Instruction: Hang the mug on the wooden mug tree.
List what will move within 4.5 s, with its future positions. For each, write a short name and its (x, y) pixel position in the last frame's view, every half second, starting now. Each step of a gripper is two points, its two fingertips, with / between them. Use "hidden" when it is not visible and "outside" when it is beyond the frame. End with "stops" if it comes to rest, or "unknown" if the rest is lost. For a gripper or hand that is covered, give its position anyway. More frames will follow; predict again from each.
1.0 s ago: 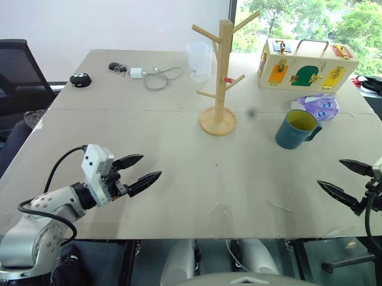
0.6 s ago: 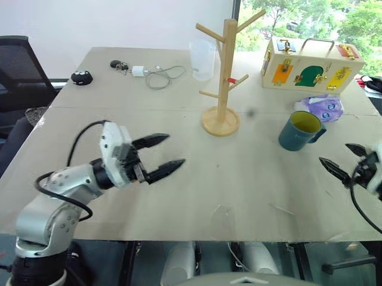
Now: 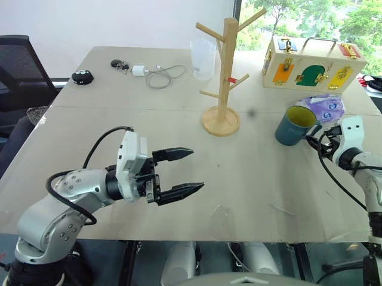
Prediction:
teal mug with yellow interior: (297, 126) (297, 131) (289, 129) (284, 129) (284, 132) (285, 135) (249, 103) (224, 98) (211, 97) (202, 99)
wooden mug tree: (222, 79) (222, 79) (222, 79) (222, 79) (222, 79) (222, 79) (222, 79) (220, 78) (217, 78) (214, 78)
left gripper: (194, 151)/(204, 184) (191, 152)/(202, 184) (188, 145)/(201, 176) (187, 144)/(201, 173) (185, 142)/(199, 172) (183, 141)/(198, 170) (163, 134)/(182, 159) (150, 131)/(171, 155) (138, 131)/(160, 155) (129, 131)/(151, 156)
right gripper: (318, 129)/(305, 136) (313, 131)/(307, 141) (308, 120)/(304, 130) (303, 123)/(297, 129) (302, 128)/(297, 134) (301, 133)/(297, 139) (268, 91)/(264, 102) (244, 79)/(242, 92) (228, 78)/(227, 90) (216, 80)/(215, 90)

